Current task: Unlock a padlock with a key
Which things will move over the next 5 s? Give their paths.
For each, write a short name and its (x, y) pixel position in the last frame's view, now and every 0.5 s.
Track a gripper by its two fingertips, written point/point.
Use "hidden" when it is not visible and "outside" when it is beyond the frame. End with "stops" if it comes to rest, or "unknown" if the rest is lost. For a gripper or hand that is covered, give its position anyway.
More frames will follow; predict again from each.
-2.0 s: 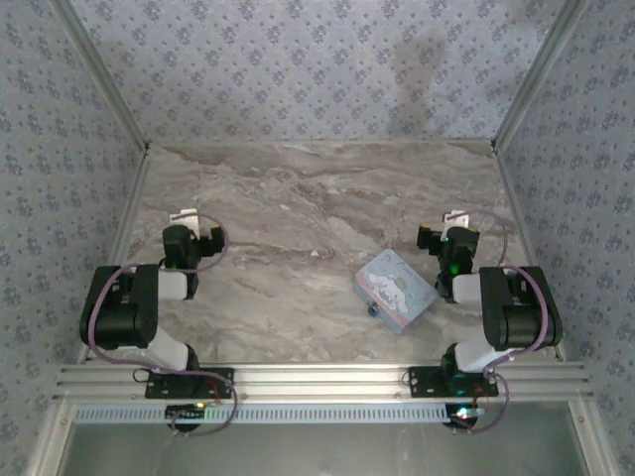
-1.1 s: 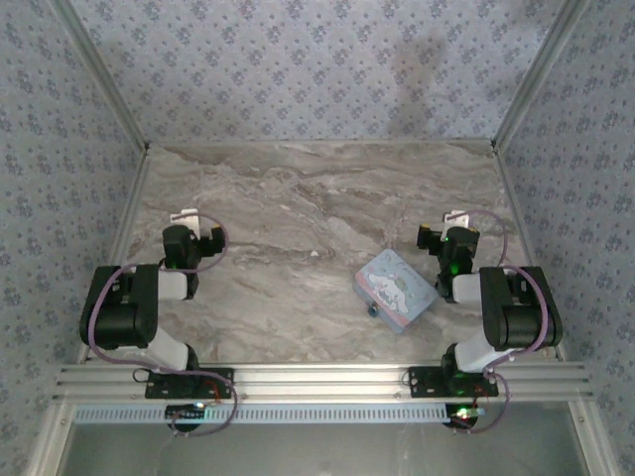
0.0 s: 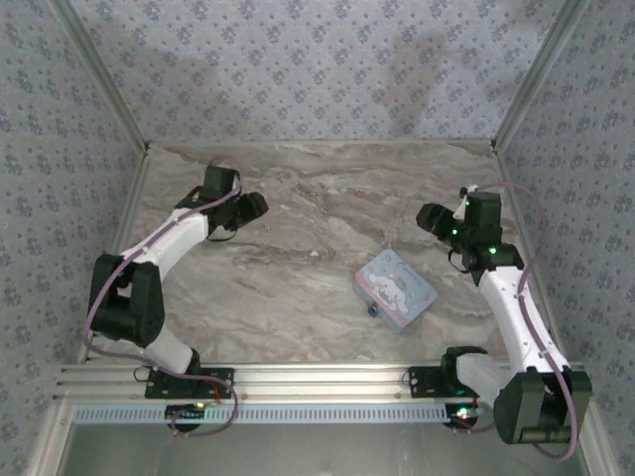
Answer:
light blue cartoon tin box: (395, 291) (395, 291) (392, 289) (373, 277) (352, 258) (346, 254) stops
small teal padlock: (373, 309) (373, 309) (372, 309) (361, 301) (345, 283) (345, 279) stops
robot's left gripper: (247, 215)/(263, 206) (284, 222)/(301, 214) (346, 245)/(362, 241) (341, 258)/(357, 255) (318, 256)/(330, 252) (308, 251)/(321, 246) (270, 241)/(287, 234) (251, 215)/(262, 210) (258, 217)/(269, 213) (260, 223)/(270, 220) (262, 226)/(271, 224)
robot's right gripper: (424, 211)/(445, 222) (415, 244)/(439, 258) (418, 280)/(438, 300) (398, 271)/(415, 287) (372, 238)/(390, 250) (358, 222)/(377, 233) (377, 221)/(399, 232) (358, 230)/(381, 231) (360, 242)/(383, 241) (363, 247)/(386, 246) (370, 247)/(393, 247)

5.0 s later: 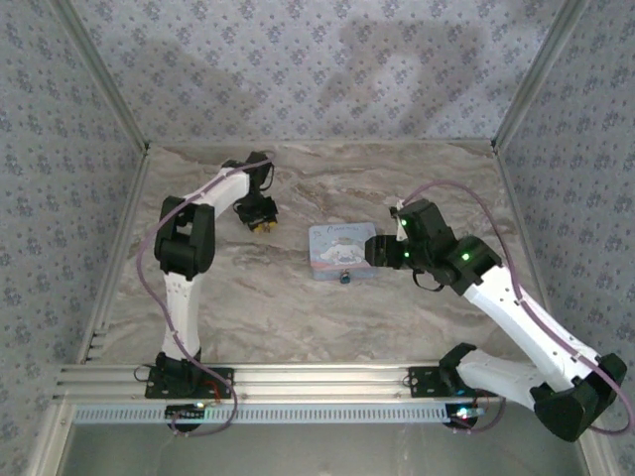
small silver keys on a ring: (266, 227) (267, 223) (268, 218) (310, 197) (338, 221) (343, 225) (347, 227) (350, 225) (352, 223) (357, 216) (359, 214)
robot's left gripper: (262, 227)/(271, 224) (267, 223)/(268, 223) (268, 219)/(269, 219) (308, 187)/(308, 187) (342, 214)/(342, 214) (348, 221)/(348, 221) stops
robot's right gripper: (370, 248)/(393, 247) (375, 248)/(398, 248) (371, 245)/(393, 246) (363, 232)/(380, 231) (363, 215)/(369, 214) (359, 216)/(361, 214) (355, 219)/(356, 216) (353, 220)/(353, 220) (354, 220)/(354, 220) (363, 211)/(363, 211) (364, 210)/(364, 209)

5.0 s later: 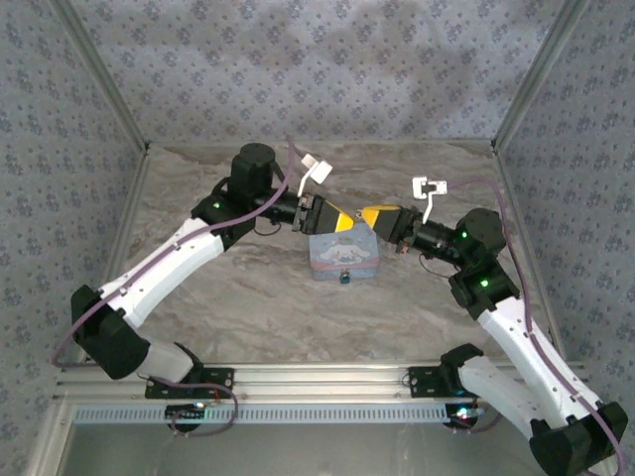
small silver keys on a ring: (359, 214) (359, 214) (360, 215) (362, 216) (356, 227) (347, 256) (345, 262) (347, 258) (348, 265) stops
robot's left gripper: (352, 222)/(352, 223) (354, 219)/(354, 220) (358, 222)/(358, 223) (361, 224)/(361, 224) (355, 227)/(355, 227) (340, 260)/(340, 261) (340, 264)/(341, 265) stops
robot's right gripper: (364, 210)/(364, 209) (365, 209)/(365, 209) (366, 210)/(366, 209) (368, 209)/(368, 209) (377, 219)/(384, 218) (363, 240)/(369, 238) (344, 257)/(351, 250) (353, 240)/(357, 238) (355, 241)/(362, 237) (345, 254)/(349, 249) (346, 255)/(346, 255)

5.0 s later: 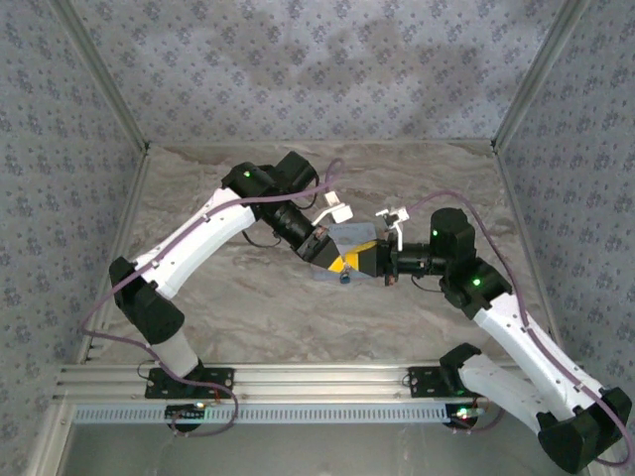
small silver keys on a ring: (346, 264) (353, 245) (353, 216) (345, 210) (343, 208) (346, 206) (349, 203) (336, 205) (321, 207) (307, 209) (315, 206)
robot's left gripper: (340, 269)/(340, 269) (315, 226)/(325, 222) (317, 210)/(325, 194) (341, 207)/(345, 196) (345, 204)/(349, 190) (346, 205)/(351, 190) (350, 205)/(352, 197) (351, 199)/(351, 198) (331, 195)/(332, 195) (307, 204)/(307, 204) (313, 193)/(313, 193)
robot's right gripper: (346, 255)/(346, 255) (361, 231)/(361, 231) (355, 208)/(355, 208) (344, 205)/(345, 204) (345, 205)/(345, 205) (351, 202)/(351, 201) (349, 200)/(350, 199) (346, 204)/(347, 203) (347, 219)/(364, 202) (362, 214)/(378, 209) (349, 202)/(352, 206)

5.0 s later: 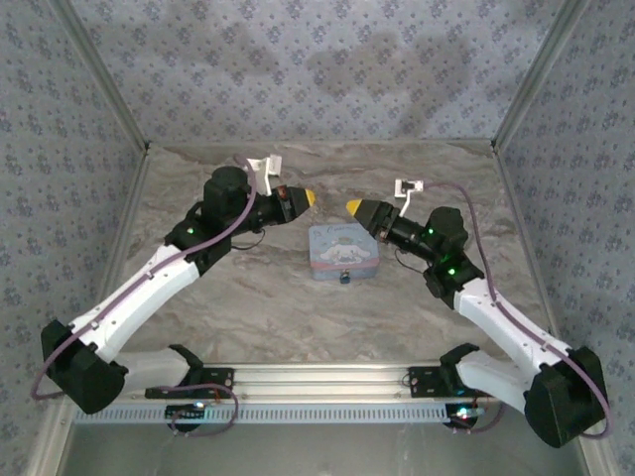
small silver keys on a ring: (315, 206) (329, 208) (330, 209) (330, 210) (332, 211) (334, 212) (337, 213) (336, 210) stops
robot's left gripper: (312, 194)/(313, 194) (327, 193)/(327, 193) (331, 195)/(331, 195) (331, 193)/(331, 193) (330, 201)/(337, 199) (335, 202)/(336, 202) (335, 201)/(335, 201) (335, 198)/(336, 198) (335, 197)/(335, 197) (334, 197)/(334, 197) (330, 196)/(330, 196)
robot's right gripper: (349, 202)/(352, 206) (336, 207)/(337, 209) (332, 207)/(333, 208) (334, 206)/(334, 206) (341, 208)/(341, 208) (340, 213)/(340, 213) (344, 211)/(346, 210) (337, 212)/(340, 211) (339, 207)/(339, 207) stops

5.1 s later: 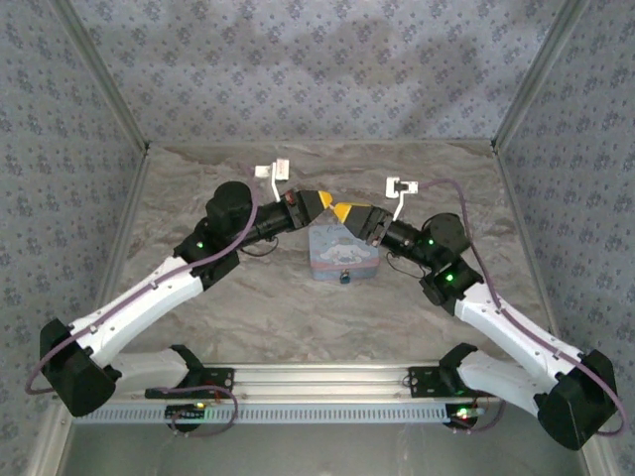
small teal padlock: (344, 278) (344, 278) (344, 278) (344, 278) (344, 278) (344, 278) (344, 278) (344, 278) (344, 278) (340, 274) (333, 268)
small silver keys on a ring: (331, 210) (329, 209) (328, 207) (328, 206) (330, 205) (338, 205) (349, 205) (368, 210) (387, 216) hidden hidden
robot's left gripper: (329, 195)/(329, 195) (327, 194)/(328, 193) (326, 192)/(327, 192) (326, 192)/(326, 192) (327, 192)/(327, 192) (331, 194)/(331, 194) (327, 202)/(335, 198) (308, 233)/(323, 229) (319, 282)/(339, 279) (319, 270)/(340, 266) (309, 252)/(335, 246)
robot's right gripper: (337, 205)/(339, 204) (333, 207)/(335, 206) (332, 207)/(333, 207) (332, 206)/(332, 206) (336, 204)/(336, 204) (338, 207)/(338, 207) (343, 208)/(343, 208) (377, 209)/(377, 209) (397, 222)/(398, 222) (397, 229)/(398, 229) (387, 219)/(388, 219)

